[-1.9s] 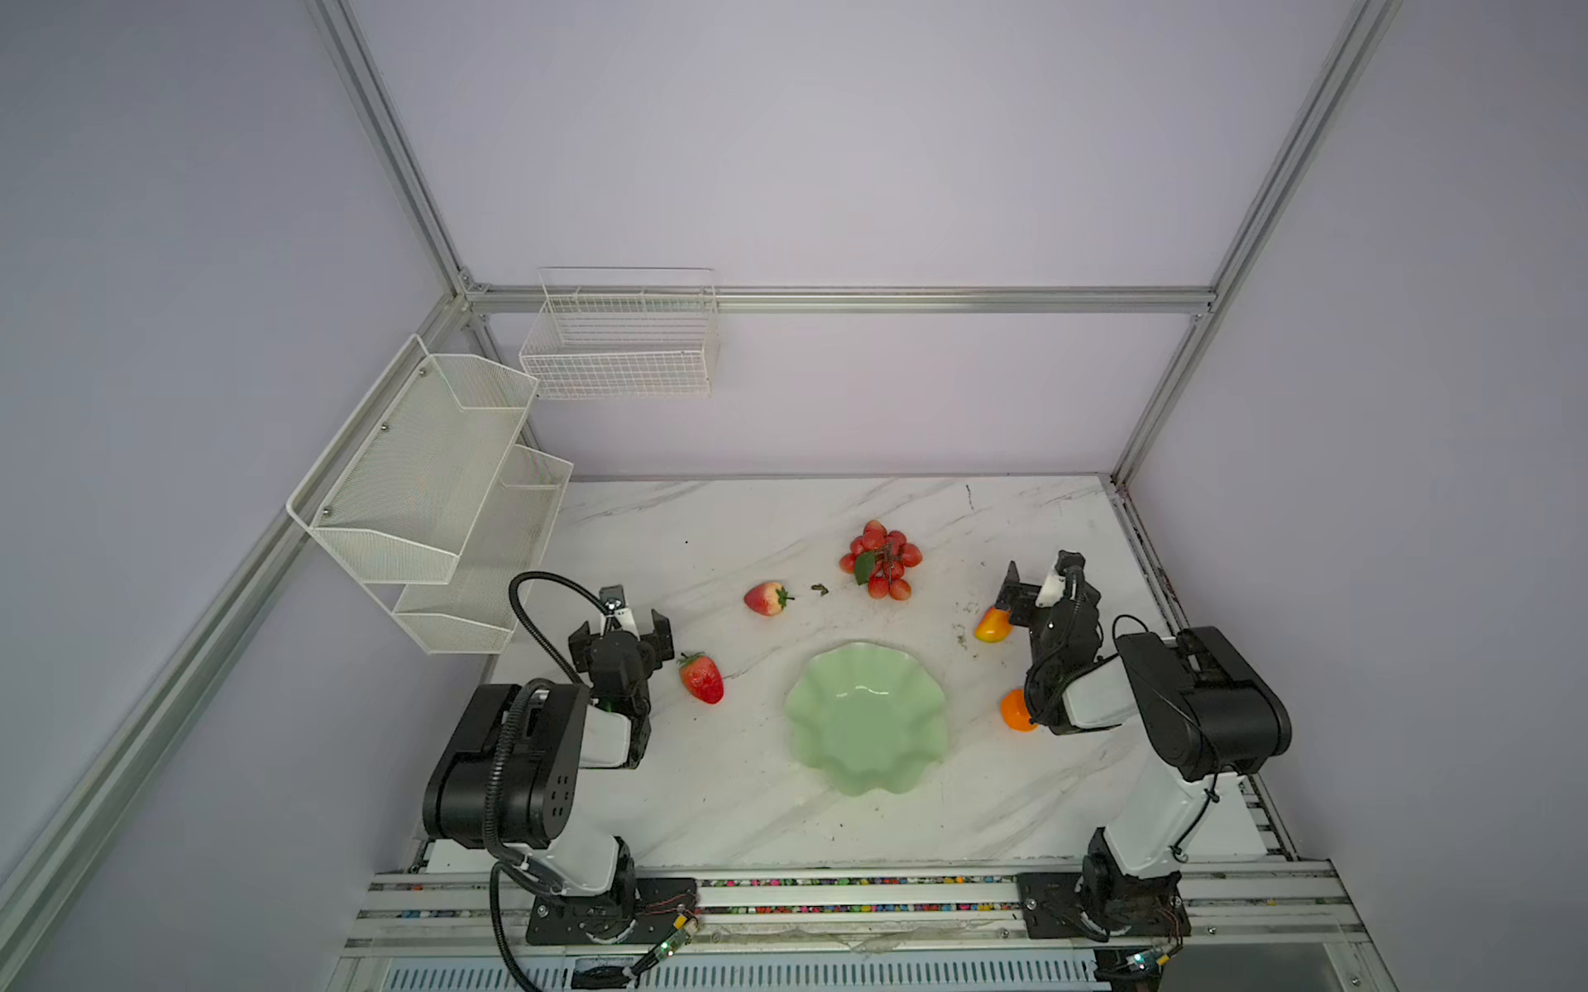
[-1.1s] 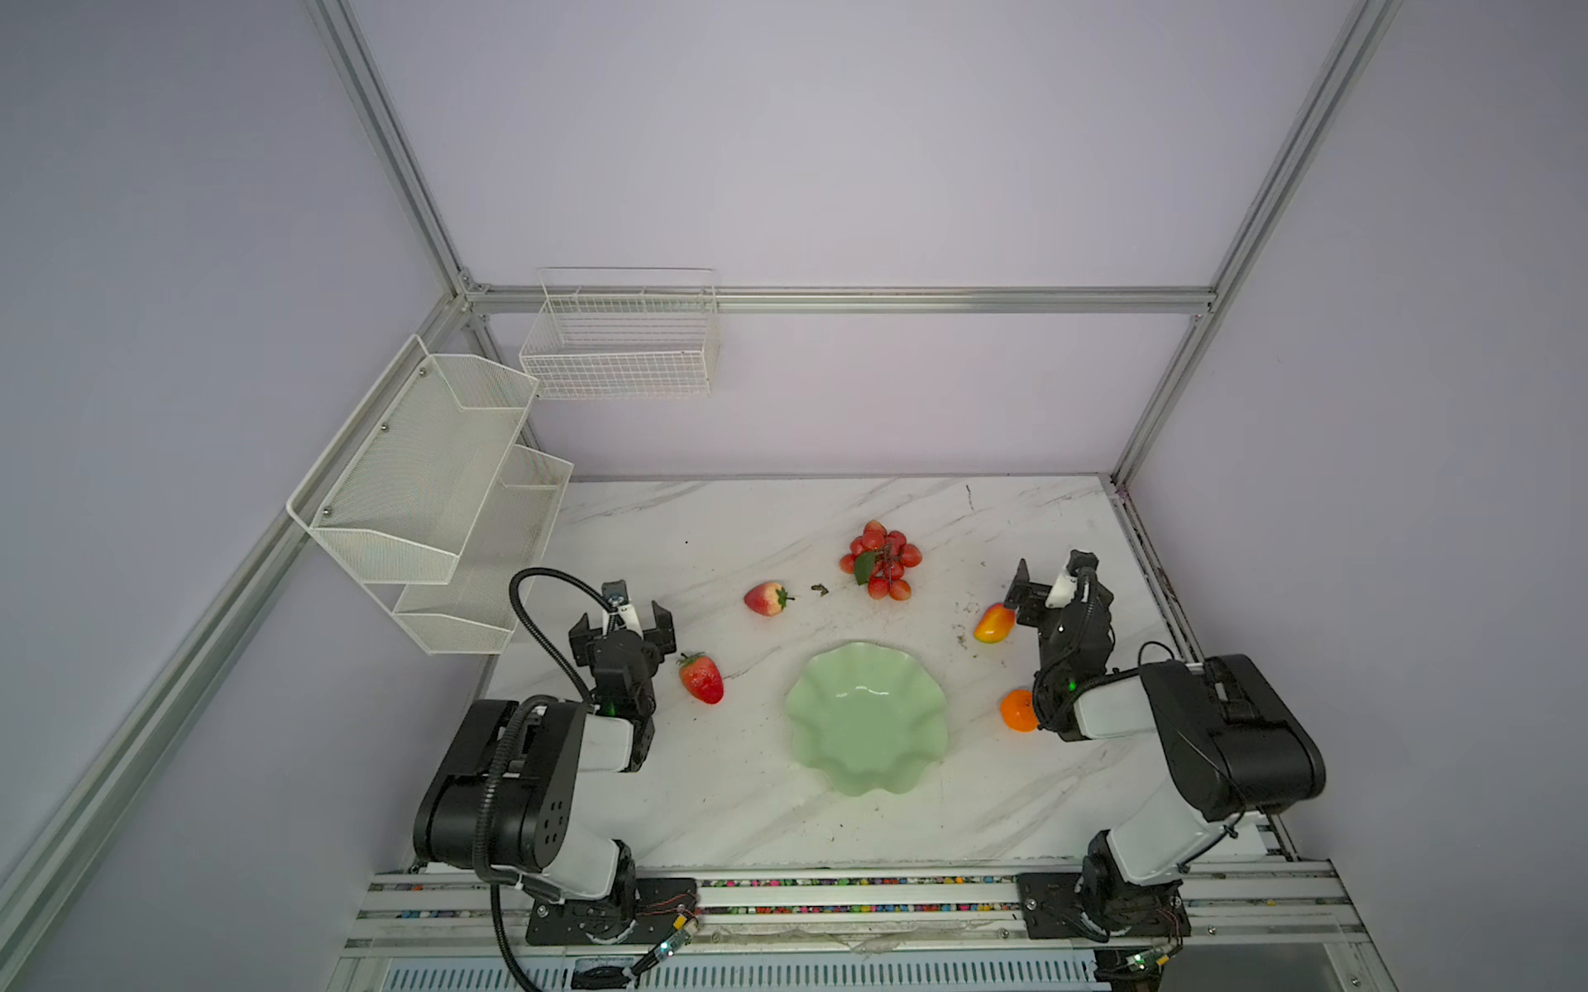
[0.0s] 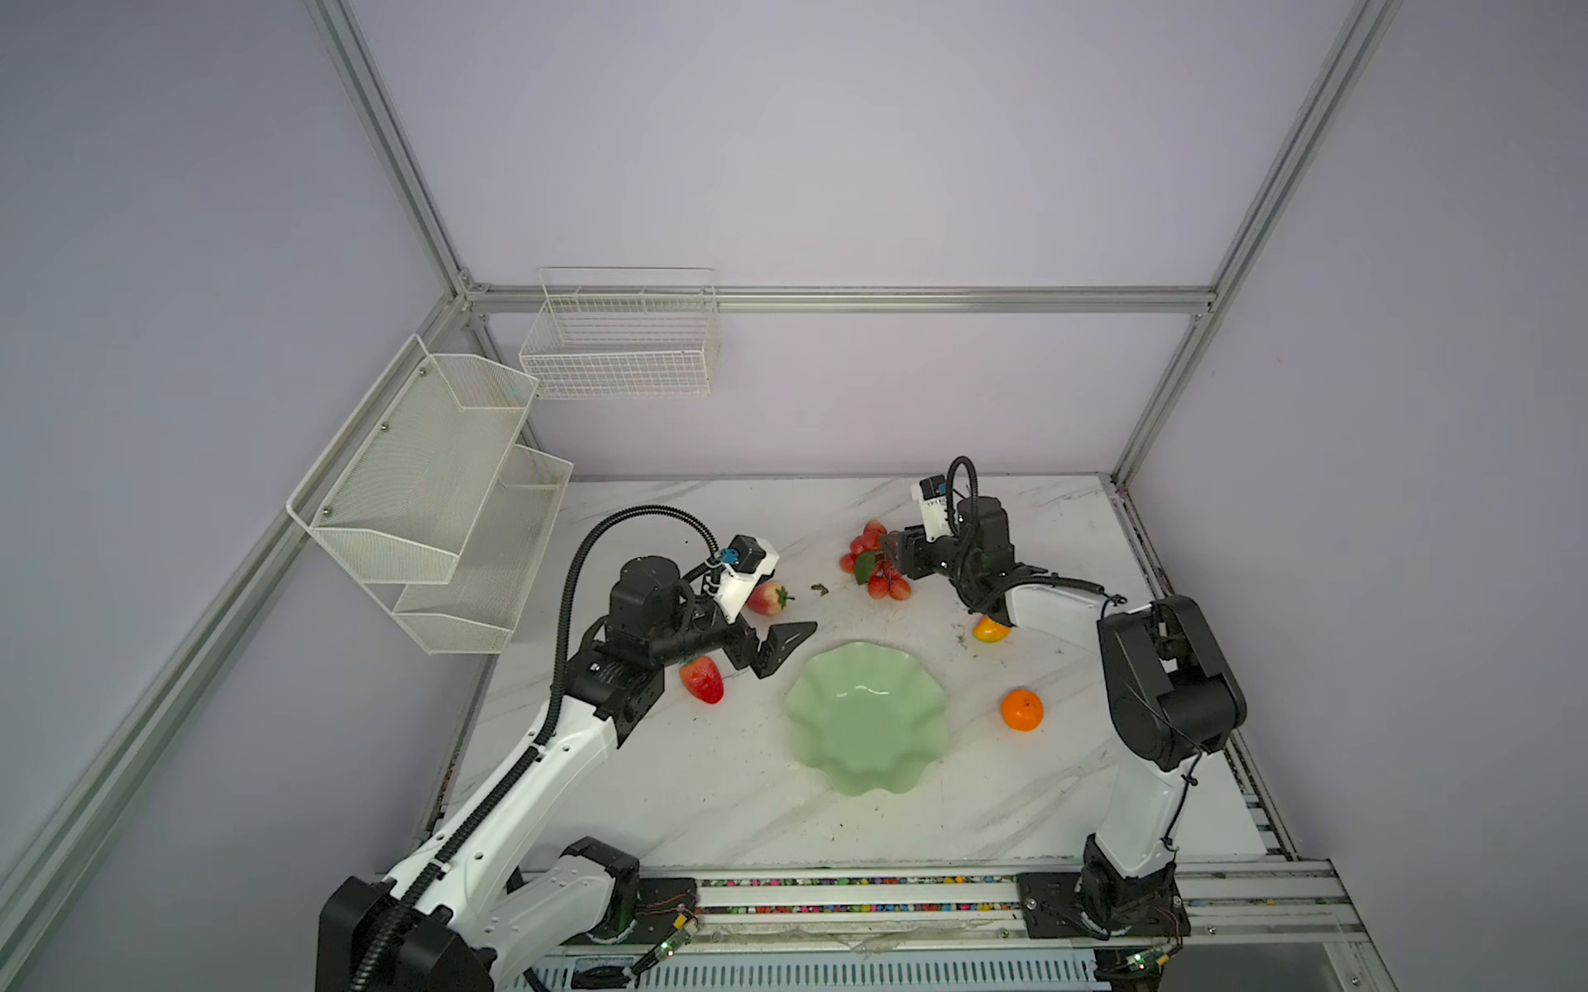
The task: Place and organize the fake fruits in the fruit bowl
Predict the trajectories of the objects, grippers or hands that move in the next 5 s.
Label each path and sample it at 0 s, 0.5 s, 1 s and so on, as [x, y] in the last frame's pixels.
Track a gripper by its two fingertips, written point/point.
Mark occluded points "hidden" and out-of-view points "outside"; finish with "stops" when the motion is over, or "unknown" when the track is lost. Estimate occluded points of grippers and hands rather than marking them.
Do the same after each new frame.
red grape bunch with leaf: [881, 560] [881, 560] [883, 553] [869, 671] [866, 718] stops
robot's left gripper: [774, 573]/[814, 625] [774, 574]/[814, 625] [769, 571]/[810, 623] [751, 593]/[790, 643] [757, 620]/[790, 670] [697, 625]/[756, 642] [667, 669]/[719, 652] [673, 680]/[716, 663] [696, 659]/[727, 648] [804, 632]/[836, 638] [847, 630]/[878, 640]
robot's right gripper: [879, 539]/[903, 532] [875, 545]/[884, 543] [892, 527]/[897, 525] [879, 644]/[882, 641] [867, 684]/[870, 682] [861, 661]/[892, 640] [781, 691]/[810, 644] [767, 725]/[790, 673] [779, 720]/[807, 668] [868, 658]/[908, 635] [886, 658]/[928, 642]

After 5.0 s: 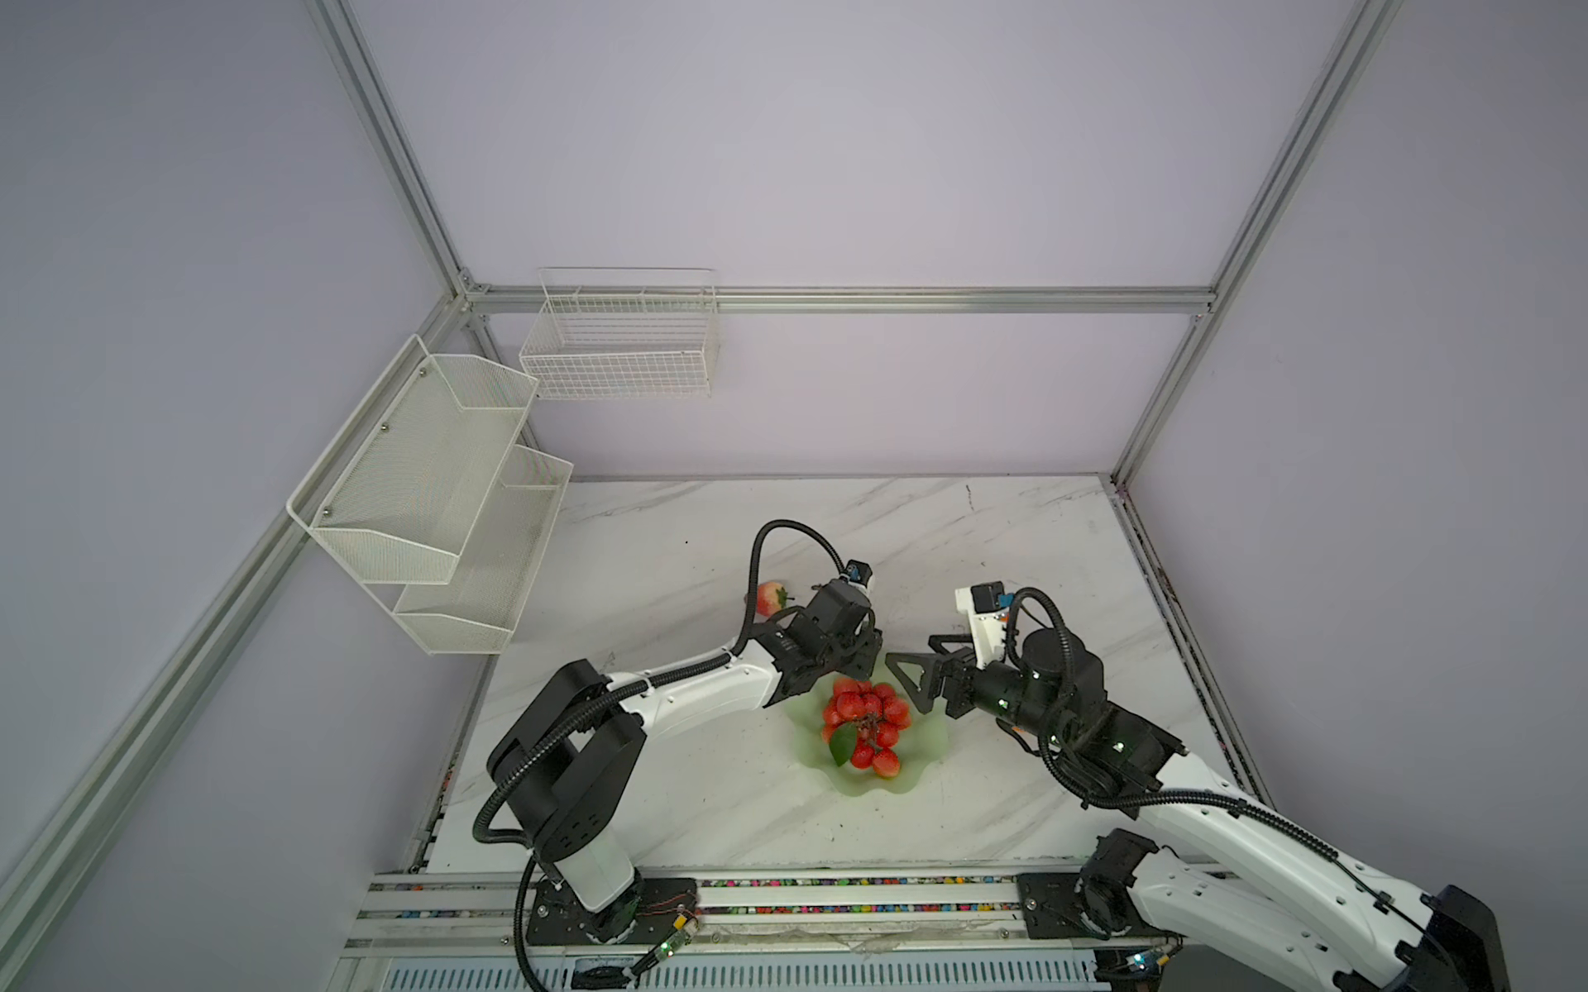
robot's left gripper: [849, 632]/[880, 643] [856, 645]/[895, 661] [838, 595]/[888, 622] [749, 579]/[788, 615] [758, 572]/[780, 618] [771, 577]/[783, 616] [769, 575]/[784, 598] [804, 623]/[835, 626] [798, 668]/[829, 655] [798, 683]/[829, 668] [796, 684]/[832, 665]
robot's right gripper: [887, 658]/[928, 642] [890, 660]/[932, 645] [878, 660]/[922, 642] [835, 658]/[872, 634] [835, 661]/[871, 633] [833, 665]/[869, 637] [839, 661]/[875, 633] [869, 680]/[907, 658] stops

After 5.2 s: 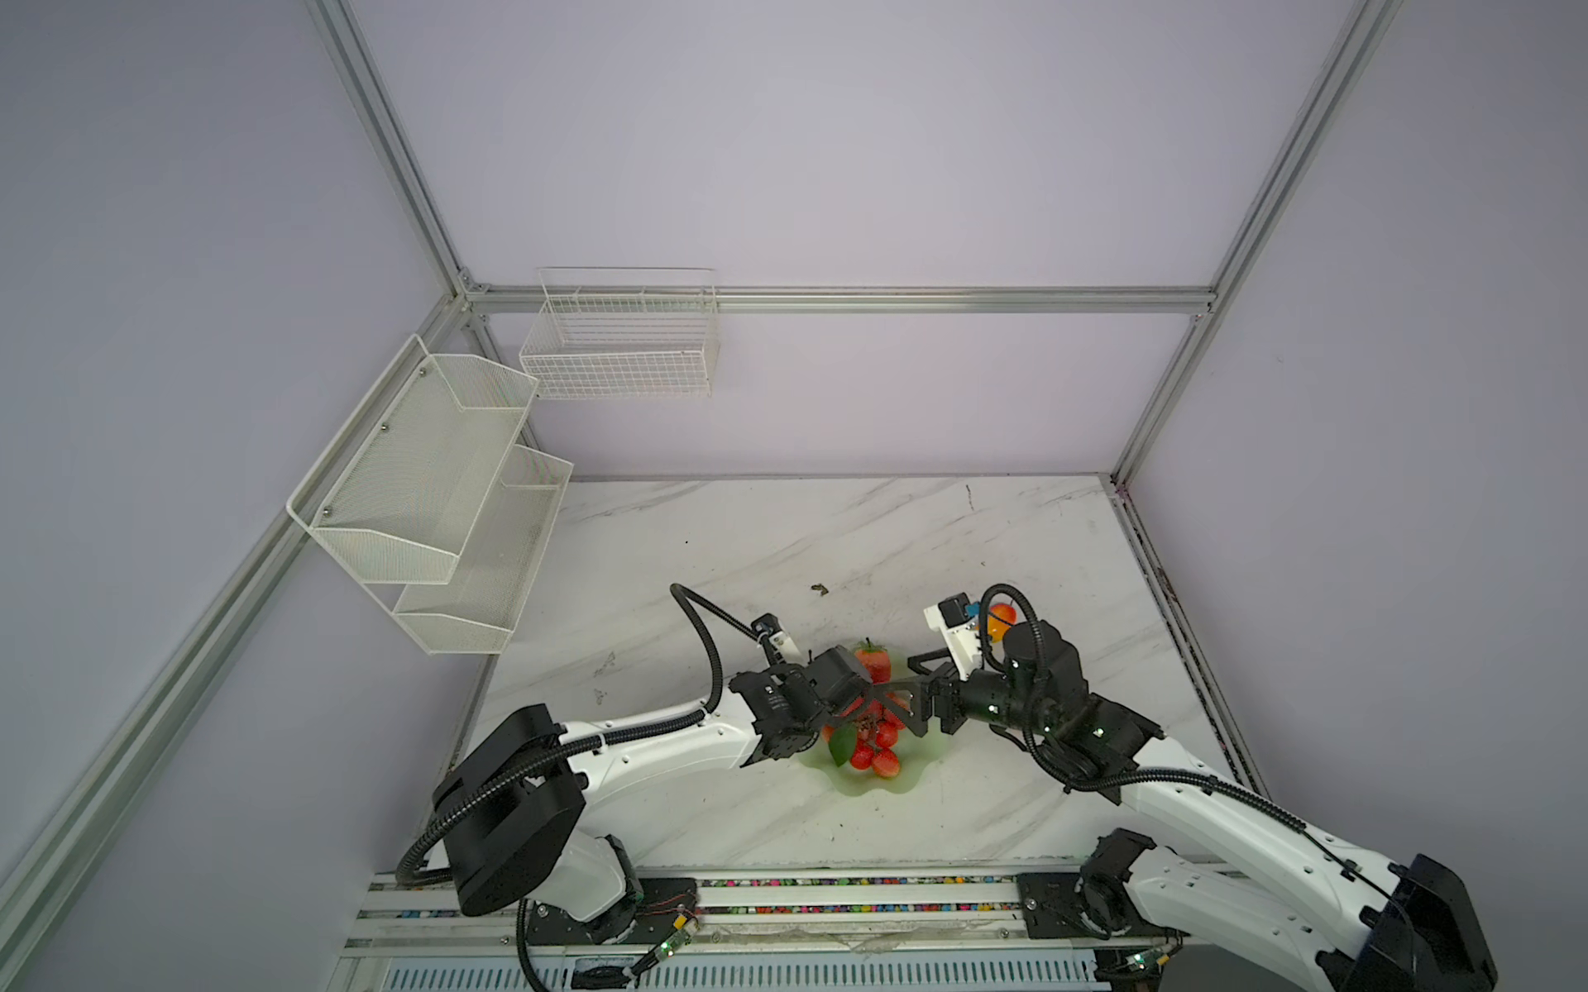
yellow-red mango: [995, 622] [995, 622] [995, 622] [995, 622] [993, 622] [986, 615] [960, 605] [925, 658] [915, 675] stops
robot's left gripper: [797, 687]/[831, 668] [797, 691]/[847, 665] [792, 681]/[853, 657] [837, 635]/[897, 675] [882, 632]/[928, 689] [883, 626]/[929, 683] [871, 624]/[921, 677] [858, 625]/[910, 675] [854, 623]/[907, 672] [854, 624]/[906, 674] [850, 646]/[896, 698]
robot's right gripper: [874, 690]/[908, 663] [872, 691]/[907, 666] [876, 679]/[915, 659] [980, 602]/[1028, 627] [973, 611]/[1016, 633] [979, 613]/[1001, 624] [945, 616]/[966, 620] [915, 662]/[936, 666] [907, 678]/[932, 680] [906, 670]/[945, 674] [970, 676]/[1022, 695]

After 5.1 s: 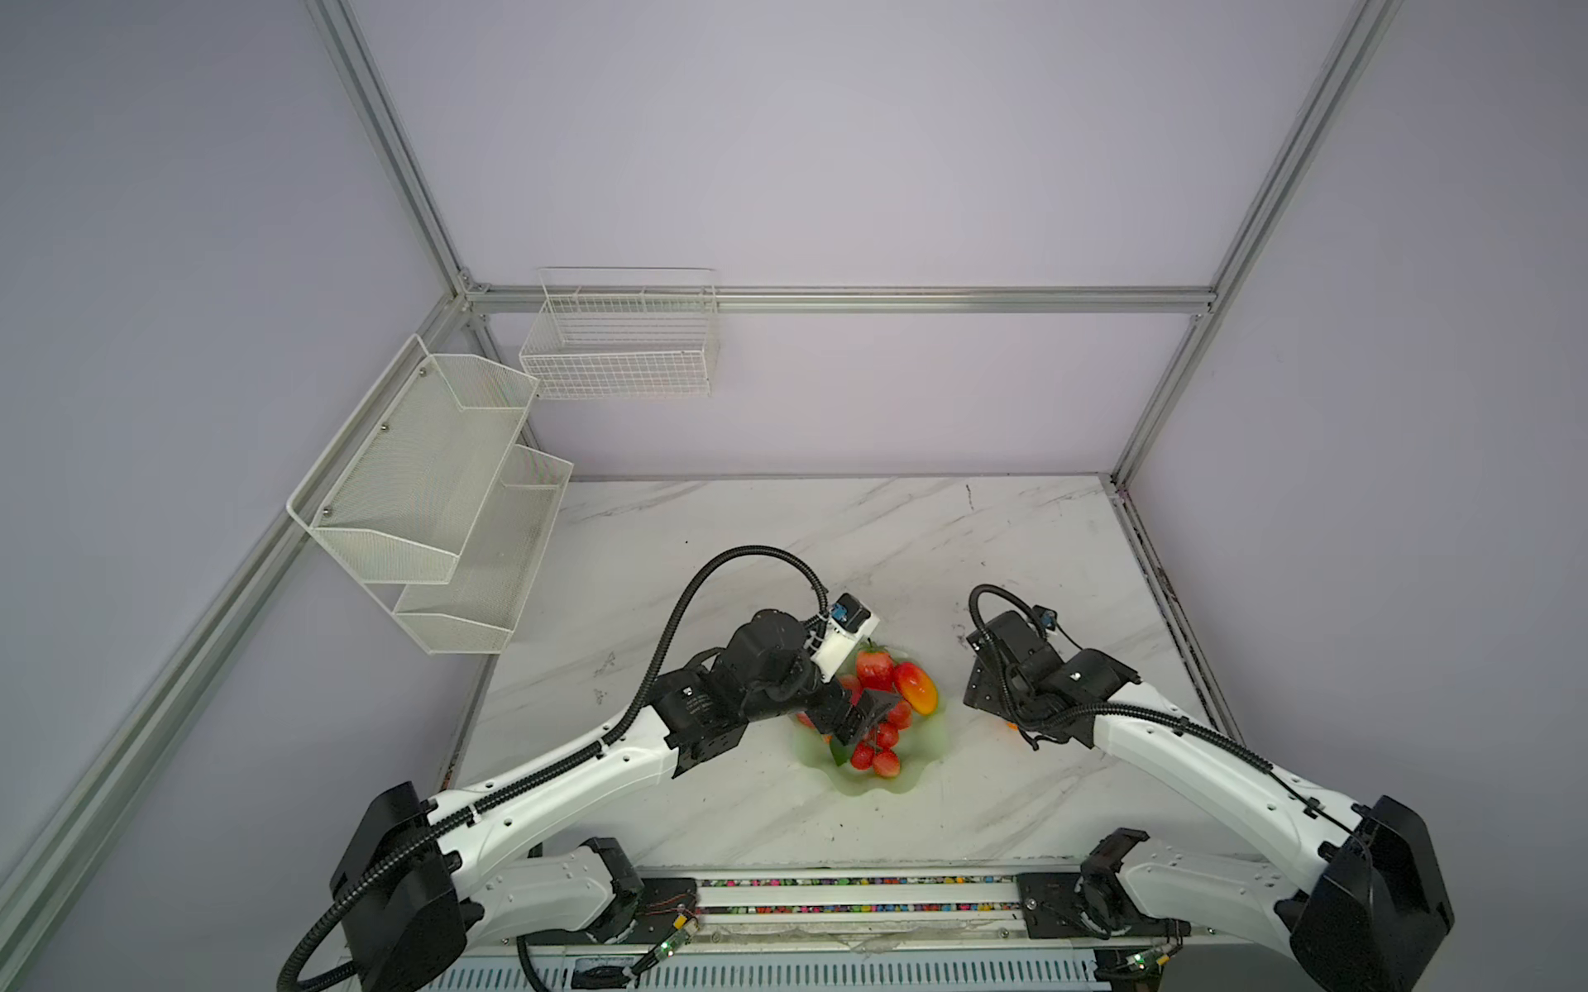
round orange: [1020, 709] [1020, 709] hidden hidden hidden [1027, 699] [1027, 694] [972, 711] [910, 733] stops
robot's left gripper: [849, 647]/[895, 699] [860, 659]/[899, 716] [861, 664]/[898, 721] [861, 664]/[898, 721] [859, 662]/[898, 716] [863, 666]/[899, 720] [856, 657]/[895, 711] [820, 647]/[867, 695] [804, 667]/[852, 713] [802, 666]/[850, 712] [741, 624]/[802, 655]
robot's right gripper: [978, 682]/[1031, 702] [1002, 689]/[1055, 714] [1014, 701]/[1060, 727] [1020, 696]/[1049, 712] [1005, 693]/[1053, 718] [1012, 677]/[1062, 705] [1023, 676]/[1057, 695] [940, 673]/[974, 681] [885, 731]/[920, 731] [881, 733]/[929, 734] [909, 632]/[964, 644]

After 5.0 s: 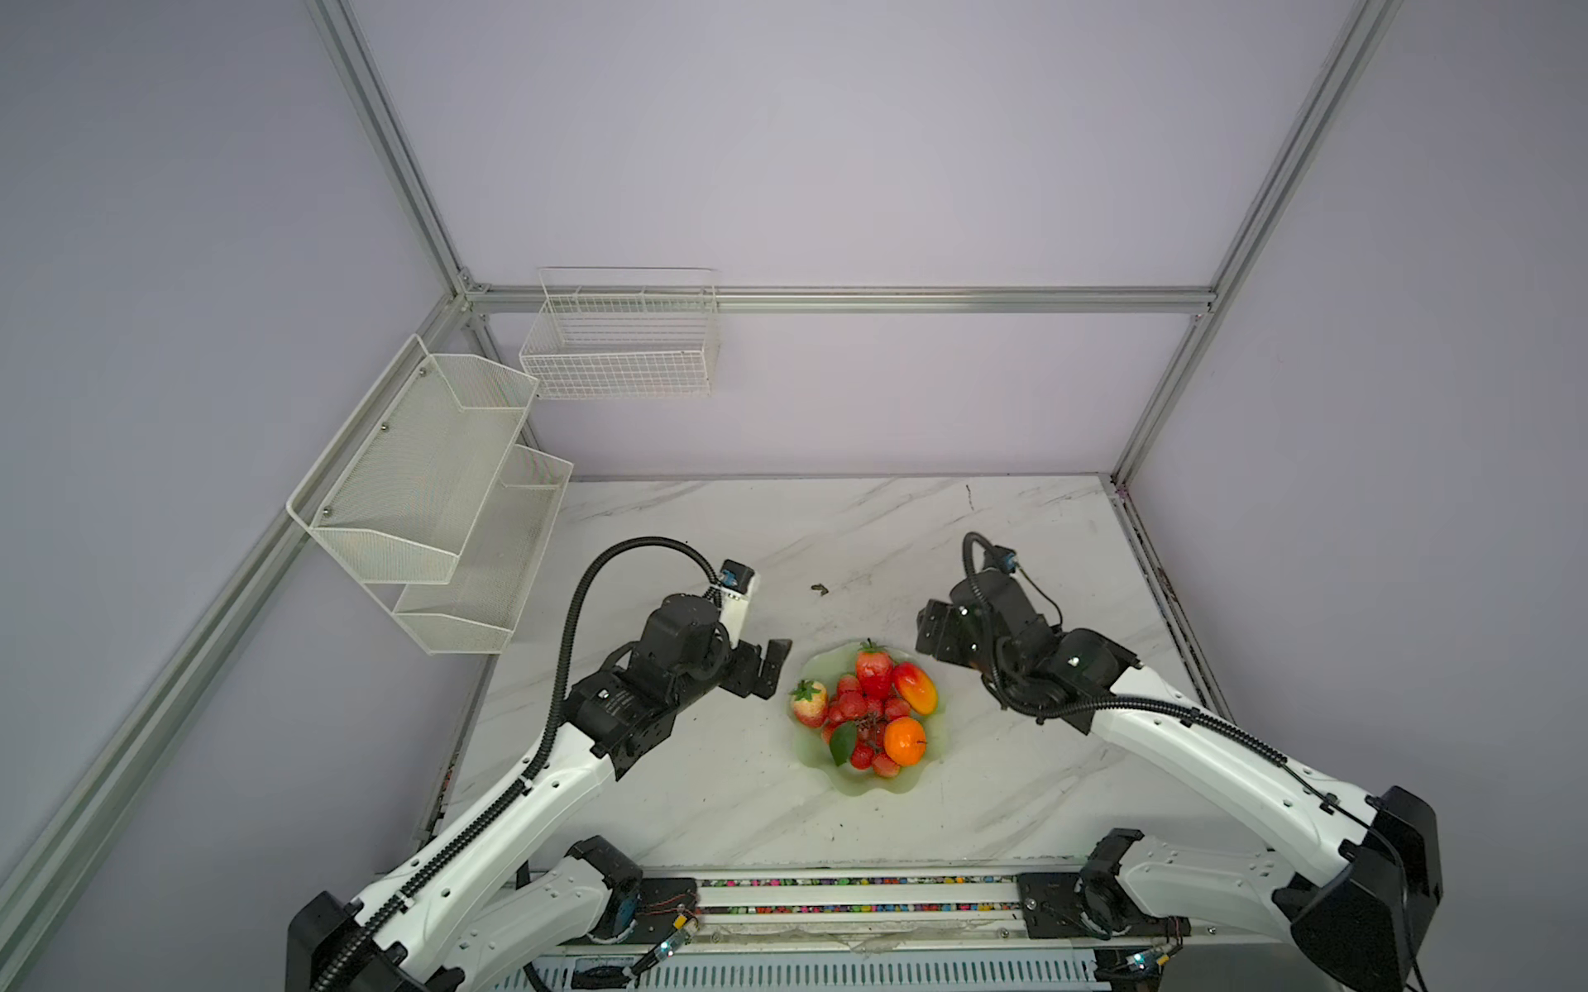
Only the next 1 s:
robot's left gripper: [726, 617]/[788, 643] [584, 661]/[650, 649] [595, 632]/[657, 623]
robot's right gripper: [921, 615]/[977, 629] [1043, 600]/[1101, 624] [1020, 577]/[1077, 587]

